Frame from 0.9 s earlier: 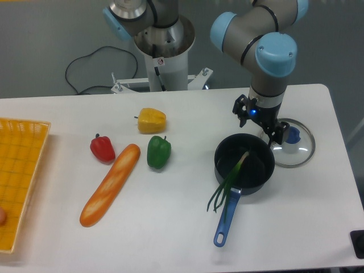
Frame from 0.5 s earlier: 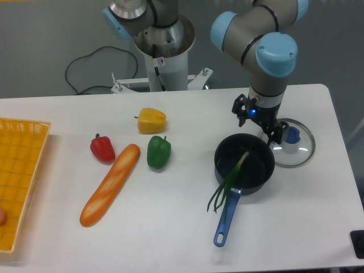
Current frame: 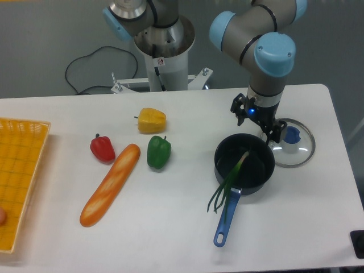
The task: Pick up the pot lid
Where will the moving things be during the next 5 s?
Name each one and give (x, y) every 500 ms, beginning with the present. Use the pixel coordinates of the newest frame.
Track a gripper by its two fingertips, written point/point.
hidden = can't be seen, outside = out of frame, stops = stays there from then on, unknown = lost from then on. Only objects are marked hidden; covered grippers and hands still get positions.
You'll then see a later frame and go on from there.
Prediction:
gripper: (268, 143)/(242, 125) (265, 140)/(240, 122) (274, 137)/(248, 120) (283, 137)/(259, 118) (290, 138)/(270, 117) (292, 141)/(279, 116) (295, 142)/(281, 118) (304, 144)/(292, 120) (300, 151)/(289, 126) (299, 150)/(291, 124) (294, 150)/(287, 124)

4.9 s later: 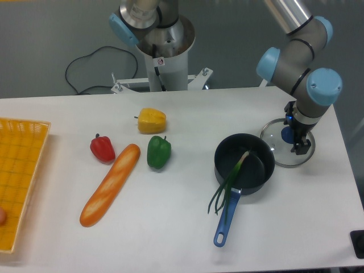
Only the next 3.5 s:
glass pot lid with blue knob: (288, 143) (288, 143) (288, 143) (289, 143) (290, 141) (294, 135) (299, 128) (296, 121)
gripper: (294, 150)/(287, 125) (295, 149)/(288, 124) (294, 148)/(288, 126) (294, 145)/(289, 128) (294, 144)/(290, 129) (300, 139)/(296, 124) (306, 130)/(301, 114) (304, 122)/(298, 106)

